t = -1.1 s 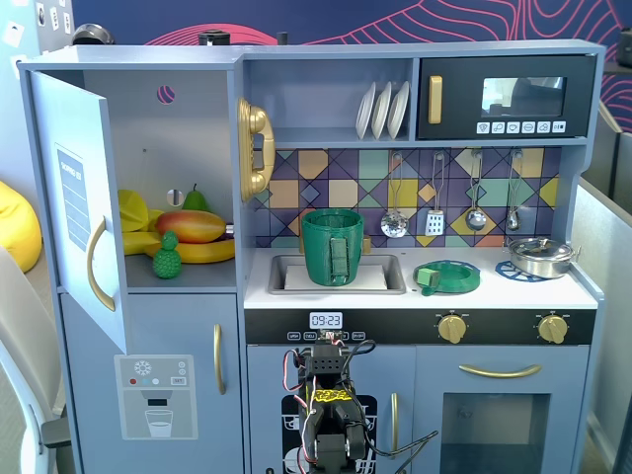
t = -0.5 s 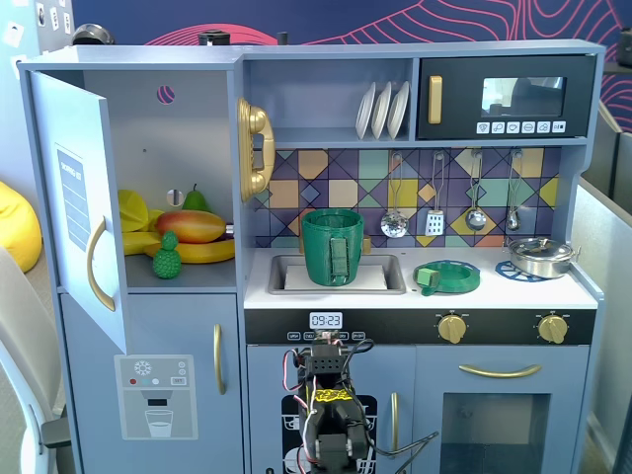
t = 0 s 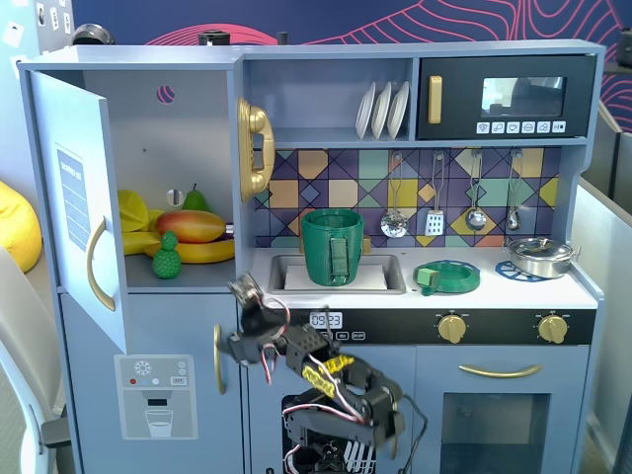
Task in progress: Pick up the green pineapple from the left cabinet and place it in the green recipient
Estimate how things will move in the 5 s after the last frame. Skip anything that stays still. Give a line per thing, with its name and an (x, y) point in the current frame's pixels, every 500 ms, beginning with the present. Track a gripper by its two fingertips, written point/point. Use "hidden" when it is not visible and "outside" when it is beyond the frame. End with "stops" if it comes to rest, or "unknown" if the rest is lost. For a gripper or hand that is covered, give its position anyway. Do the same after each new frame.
green toy pineapple: (167, 257) (167, 257) (167, 257) (167, 257) (167, 257) (168, 256) (177, 253) (188, 244) hidden hidden hidden
gripper: (224, 330)/(223, 330) (193, 269)/(174, 277) (185, 244)/(146, 255) (180, 252)/(141, 261) (182, 245)/(143, 253) (174, 240)/(139, 245) (172, 239)/(163, 240) (201, 229)/(193, 233) (322, 210)/(313, 211) (342, 181)/(333, 181) (337, 173)/(303, 171)

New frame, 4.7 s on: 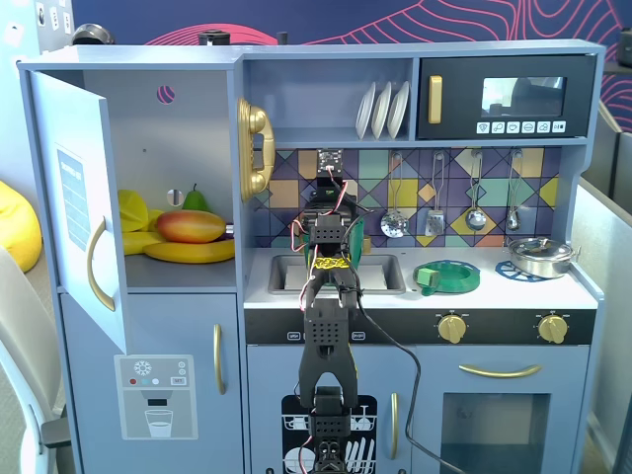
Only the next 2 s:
gripper: (339, 177)/(329, 177) (337, 172)/(298, 170) (337, 212)/(295, 210) (339, 331)/(305, 329) (341, 422)/(322, 418)

